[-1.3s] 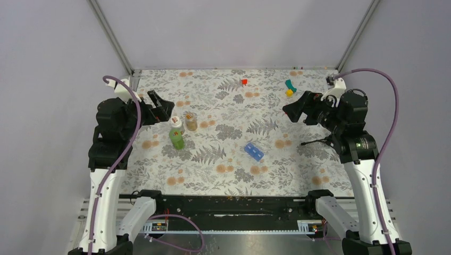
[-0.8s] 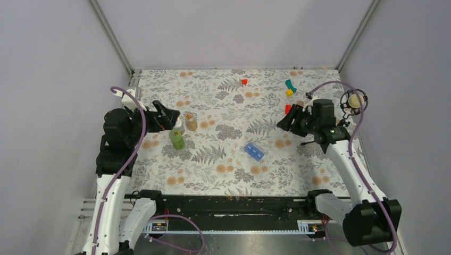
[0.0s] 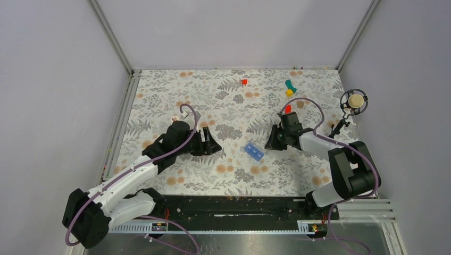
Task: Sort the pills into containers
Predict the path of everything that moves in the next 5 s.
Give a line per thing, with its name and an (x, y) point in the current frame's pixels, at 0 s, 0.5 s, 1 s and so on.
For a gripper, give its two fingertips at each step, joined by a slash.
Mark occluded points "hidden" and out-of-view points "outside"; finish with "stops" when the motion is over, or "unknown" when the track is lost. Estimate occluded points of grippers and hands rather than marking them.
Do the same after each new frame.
blue pill organizer: (254, 151) (249, 152) (244, 152) (240, 152) (240, 151) (240, 151) (240, 150) (240, 148) (239, 145) stops
robot's left gripper: (210, 148)/(221, 147) (211, 146)/(222, 144) (209, 144)/(221, 142) (204, 143)/(216, 141) (195, 143)/(209, 140) (190, 142)/(204, 138) stops
robot's right gripper: (266, 147)/(267, 147) (256, 156)/(258, 156) (240, 160)/(244, 161) (238, 157)/(249, 150) (240, 155)/(245, 143) (239, 155)/(243, 139) (242, 158)/(244, 142) (241, 151)/(245, 139) (239, 150)/(251, 138) (243, 152)/(247, 137) (246, 150)/(248, 138)

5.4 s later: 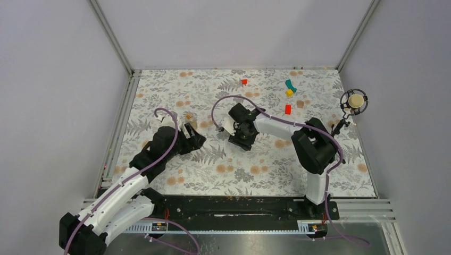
robot's left gripper: (191, 142)/(205, 138) (206, 141)/(217, 135) (217, 136)/(226, 133) (220, 136)/(226, 133) (223, 137)/(224, 137) stops
robot's right gripper: (246, 149)/(249, 142) (232, 144)/(237, 137) (226, 143)/(231, 137) (224, 147)/(229, 142) (224, 149)/(230, 144) (224, 149)/(237, 140) (224, 147)/(237, 137) (227, 143)/(239, 135) (237, 138)/(250, 132) (240, 137)/(257, 129) (234, 144)/(247, 134)

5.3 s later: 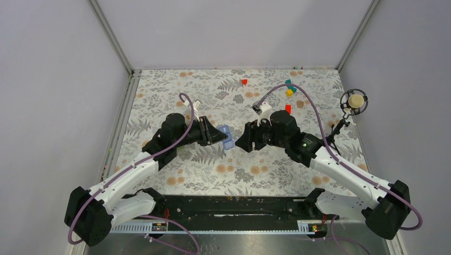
blue pill organizer: (226, 137) (228, 137) (228, 137) (231, 140) (240, 147) (242, 150) stops
green pill bottle: (177, 139) (177, 139) (177, 139) (177, 139) (177, 139) hidden (177, 139) (177, 139) (187, 139) (196, 139) (206, 138)
robot's left gripper: (225, 136)/(227, 136) (226, 136)/(229, 136) (226, 135)/(228, 135) (218, 133)/(230, 134) (181, 135)/(200, 130) (167, 141)/(187, 133) (144, 136)/(164, 125) (135, 139)/(155, 127) (136, 141)/(155, 129) (139, 140)/(158, 129) (157, 131)/(178, 129)
robot's right gripper: (236, 143)/(244, 138) (236, 138)/(239, 137) (235, 141)/(241, 138) (240, 141)/(240, 141) (248, 153)/(248, 153) (244, 153)/(257, 150) (206, 136)/(221, 132) (169, 144)/(186, 136) (170, 139)/(181, 132) (172, 138)/(182, 132) (201, 135)/(211, 129)

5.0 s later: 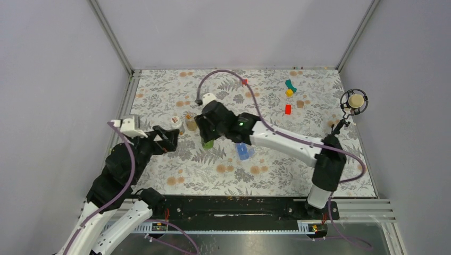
green pill bottle: (206, 138) (219, 131) (224, 135) (225, 140) (226, 142) (225, 137) (223, 133) (227, 138) (226, 139) (224, 137) (222, 135)
robot's left gripper: (158, 131)/(179, 129) (205, 129)/(219, 140) (222, 133)/(227, 146) (225, 138)/(228, 147) (229, 141)/(231, 150) (225, 134)/(230, 142) (223, 130)/(228, 137) (227, 135)/(231, 142) (227, 137)/(231, 144) (222, 134)/(228, 140) (220, 131)/(227, 137)
robot's right gripper: (202, 134)/(212, 129) (217, 125)/(228, 120) (220, 134)/(229, 128) (223, 135)/(230, 131) (230, 143)/(233, 127) (223, 123)/(232, 120) (222, 122)/(228, 121) (226, 130)/(230, 125) (227, 130)/(233, 121) (218, 123)/(231, 120) (219, 123)/(228, 123)

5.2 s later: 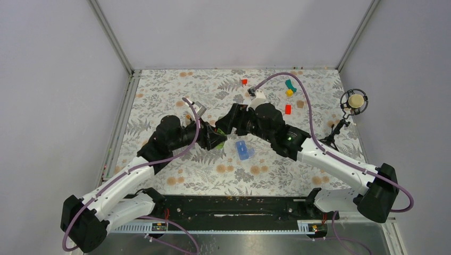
green pill bottle: (221, 135) (221, 135) (225, 141) (224, 139) (224, 139) (229, 145) (229, 144) (228, 143) (228, 142) (228, 137) (228, 133)
robot's left gripper: (220, 131)/(227, 137) (220, 132)/(226, 138) (226, 140)/(229, 148) (223, 134)/(227, 141) (223, 136)/(228, 143) (229, 143)/(231, 152) (227, 140)/(230, 148) (226, 139)/(230, 146) (228, 143)/(231, 151) (226, 133)/(231, 140) (225, 130)/(230, 137)
robot's right gripper: (216, 122)/(229, 122) (219, 125)/(226, 122) (226, 137)/(229, 125) (219, 129)/(232, 125) (222, 129)/(229, 124) (237, 143)/(239, 131) (230, 128)/(239, 123) (229, 130)/(233, 128) (236, 143)/(235, 132) (230, 122)/(241, 120) (226, 118)/(233, 119)

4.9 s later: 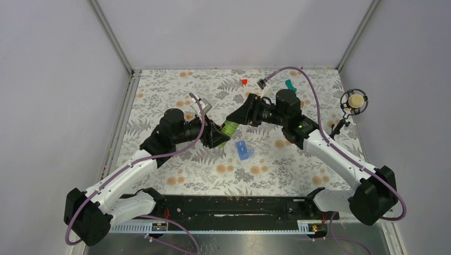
robot's left gripper: (225, 130)/(230, 137) (225, 131)/(231, 137) (230, 140)/(232, 149) (226, 132)/(230, 140) (224, 129)/(230, 136) (224, 130)/(229, 139) (223, 134)/(226, 144) (222, 129)/(227, 137) (222, 128)/(227, 137) (224, 136)/(226, 146) (223, 128)/(227, 136)
robot's right gripper: (226, 118)/(233, 119) (227, 120)/(233, 120) (234, 136)/(234, 129) (228, 124)/(239, 118) (224, 120)/(234, 119) (228, 124)/(232, 120) (233, 132)/(237, 120) (227, 120)/(234, 119) (227, 122)/(232, 120) (230, 136)/(231, 125) (225, 122)/(230, 119)

